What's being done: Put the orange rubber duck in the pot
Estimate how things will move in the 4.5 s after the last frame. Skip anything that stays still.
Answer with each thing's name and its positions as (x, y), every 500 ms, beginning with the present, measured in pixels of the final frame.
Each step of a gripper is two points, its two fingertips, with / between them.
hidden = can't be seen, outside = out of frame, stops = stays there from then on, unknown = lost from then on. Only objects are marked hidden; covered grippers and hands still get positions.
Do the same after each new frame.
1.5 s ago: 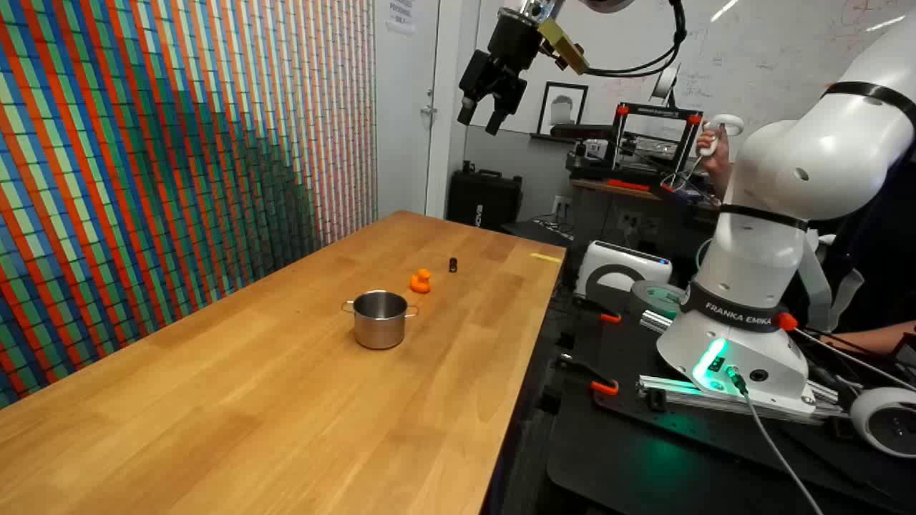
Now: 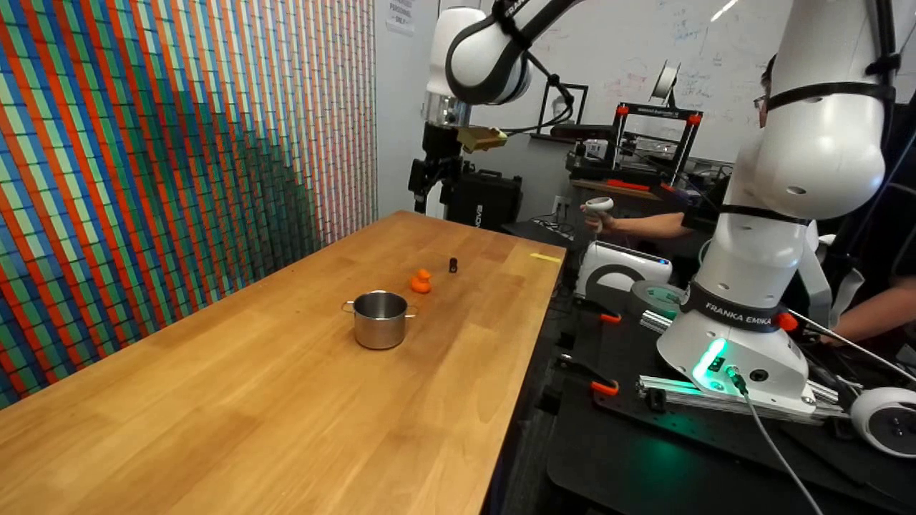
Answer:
orange rubber duck: (421, 282) (421, 282) (421, 282) (416, 274) (411, 265) (406, 258) (396, 284) (387, 310) (382, 321) (379, 325)
gripper: (444, 204)/(421, 213) (449, 248)/(430, 261) (431, 265)/(410, 278) (436, 276)/(419, 287) (425, 279)/(415, 285) (406, 260)/(395, 264) (402, 274)/(388, 276) (396, 297)/(381, 300) (397, 275)/(367, 279) (426, 224)/(400, 230)

